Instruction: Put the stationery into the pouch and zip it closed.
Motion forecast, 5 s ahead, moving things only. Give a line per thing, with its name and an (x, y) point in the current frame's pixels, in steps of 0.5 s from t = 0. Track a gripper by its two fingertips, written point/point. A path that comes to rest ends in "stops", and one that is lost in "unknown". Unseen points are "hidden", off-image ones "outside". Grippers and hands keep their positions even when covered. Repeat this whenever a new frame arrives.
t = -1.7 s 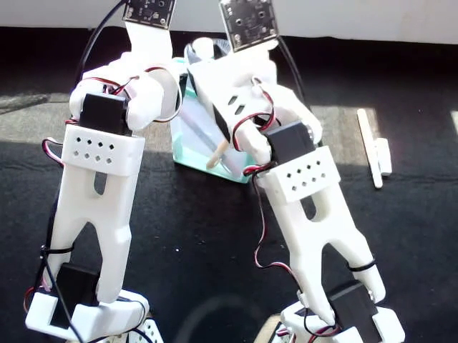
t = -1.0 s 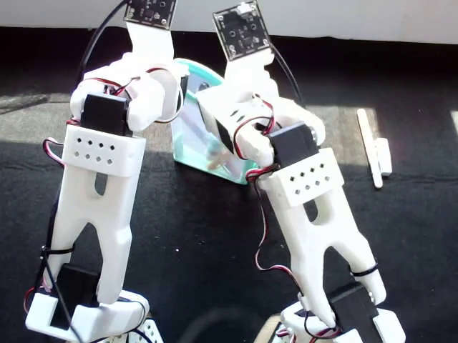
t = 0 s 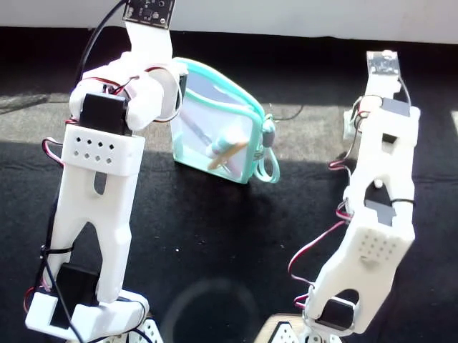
pale pink pen: (370, 149) (369, 149) (367, 149) (359, 134) (358, 101) (360, 136) (330, 207) (325, 240) (322, 250) (323, 249) (323, 232)
right gripper: (355, 131)/(376, 131) (357, 129)/(373, 129) (359, 127)/(370, 126) (350, 107)/(360, 107) (350, 72)/(362, 72) (352, 98)/(366, 97) (322, 177)/(332, 176) (316, 214)/(325, 213) (313, 224)/(325, 222) (312, 214)/(326, 213) (312, 201)/(323, 200)

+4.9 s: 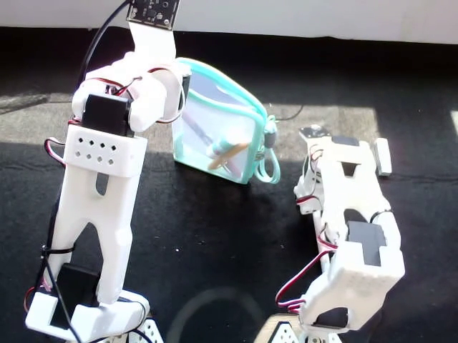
pale pink pen: (322, 246) (327, 179) (321, 116) (271, 73) (236, 66) (219, 118) (210, 141) (209, 144) stops
right gripper: (311, 214)/(321, 212) (316, 150)/(331, 149) (312, 89)/(331, 89) (270, 39)/(289, 39) (236, 29)/(255, 28) (214, 81)/(239, 75) (272, 47)/(308, 43) (362, 116)/(389, 119) (378, 137)/(401, 141) (372, 145)/(394, 147) (371, 149)/(389, 149)

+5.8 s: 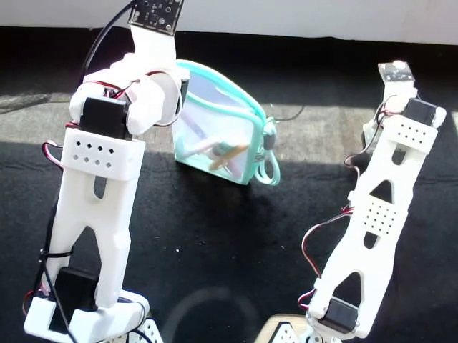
clear pouch with mint trim: (217, 122) (211, 126) (206, 129) (205, 130) (203, 135) stops
teal and white glue stick: (225, 146) (220, 151) (216, 154) (215, 155) (214, 158) stops
pale pink pen: (208, 144) (205, 147) (202, 149) (201, 150) (200, 154) stops
white eraser in blue sleeve: hidden hidden (336, 168) (315, 236) (316, 246) (316, 249) (316, 249) (316, 249) (316, 249) hidden hidden
left gripper: (171, 86)/(178, 88) (160, 92)/(167, 94) (153, 97)/(160, 98) (151, 99)/(158, 101) (148, 106)/(155, 107) stops
right gripper: (374, 146)/(389, 146) (350, 133)/(364, 132) (327, 153)/(341, 152) (306, 223)/(319, 220) (304, 233)/(319, 229) (303, 235)/(320, 231) (303, 236)/(319, 230) (303, 237)/(318, 232) (304, 238)/(317, 233) (306, 214)/(320, 210) (309, 174)/(326, 171)

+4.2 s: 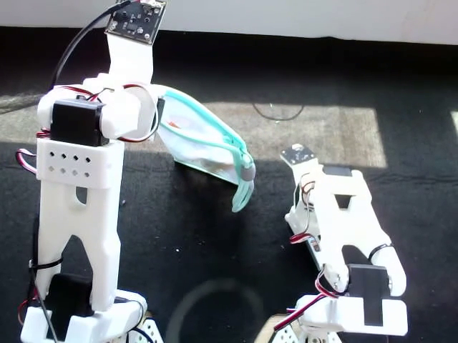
clear pouch with mint trim: (203, 135) (203, 136) (202, 136) (205, 131) (205, 129) (208, 127) stops
pale pink pen: (200, 154) (200, 154) (200, 155) (202, 150) (203, 149) (205, 146) stops
white eraser in blue sleeve: (316, 249) hidden hidden (242, 84) (207, 70) (200, 94) (203, 100) (186, 149) stops
left gripper: (148, 104)/(155, 106) (147, 106)/(155, 108) (147, 108)/(154, 109) (151, 99)/(158, 101) (152, 97)/(160, 99) (155, 94)/(162, 96) stops
right gripper: (304, 238)/(317, 233) (307, 198)/(322, 194) (310, 159)/(328, 155) (228, 73)/(252, 69) (192, 56)/(214, 52) (188, 81)/(207, 76) (191, 86)/(215, 80) (198, 101)/(222, 94) (228, 139)/(249, 129) (246, 163)/(264, 151) (242, 159)/(256, 149)

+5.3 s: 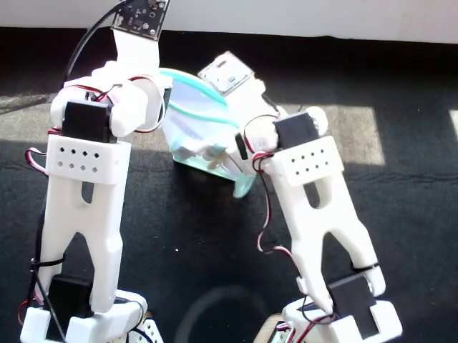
clear pouch with mint trim: (208, 125) (206, 126) (205, 126) (202, 124) (205, 125) (206, 124) (207, 125) (211, 126) (229, 113) (239, 111) (249, 108)
teal and white glue stick: (218, 151) (216, 152) (216, 152) (214, 151) (215, 152) (216, 152) (217, 153) (219, 153) (231, 138) (233, 138) (237, 134)
pale pink pen: (205, 144) (204, 146) (204, 145) (202, 144) (204, 145) (205, 145) (205, 146) (207, 147) (219, 134) (225, 131) (230, 129)
left gripper: (156, 93)/(163, 94) (153, 96)/(160, 97) (152, 95)/(159, 97) (147, 93)/(155, 95) (149, 91)/(160, 93) (131, 94)/(161, 100) (124, 113)/(160, 119) (152, 137)/(183, 144) (177, 117)/(205, 124) (193, 103)/(221, 111) (210, 106)/(237, 115)
right gripper: (240, 154)/(250, 146) (244, 145)/(253, 138) (245, 143)/(254, 136) (239, 140)/(248, 133) (243, 141)/(252, 134) (248, 131)/(257, 124) (252, 120)/(262, 113) (258, 117)/(267, 111) (285, 114)/(295, 108) (289, 117)/(299, 112) (292, 117)/(302, 112)

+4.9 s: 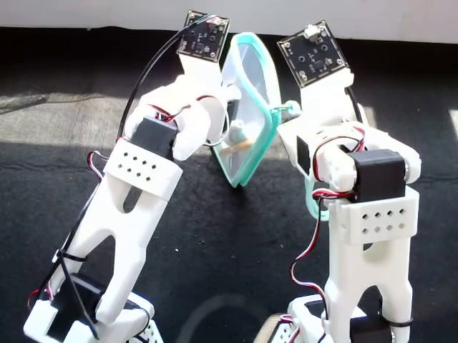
clear pouch with mint trim: (247, 108) (258, 109) (270, 110) (272, 111) (275, 114) (269, 122) (261, 132) (253, 141) (250, 143) (250, 146) (253, 147)
left gripper: (206, 101)/(233, 109) (224, 125)/(252, 137) (241, 149)/(270, 164) (268, 143)/(297, 160) (277, 135)/(299, 148) (264, 131)/(280, 141) (246, 128)/(258, 135) (235, 128)/(245, 134) (233, 126)/(244, 131) (235, 126)/(246, 131) (237, 127)/(247, 133)
right gripper: (291, 118)/(301, 112) (298, 115)/(308, 109) (306, 111)/(316, 106) (308, 111)/(318, 106) (308, 111)/(318, 106) (308, 106)/(318, 101) (307, 100)/(317, 95) (302, 91)/(312, 86) (301, 62)/(311, 58) (309, 61)/(319, 56) (324, 62)/(334, 59)

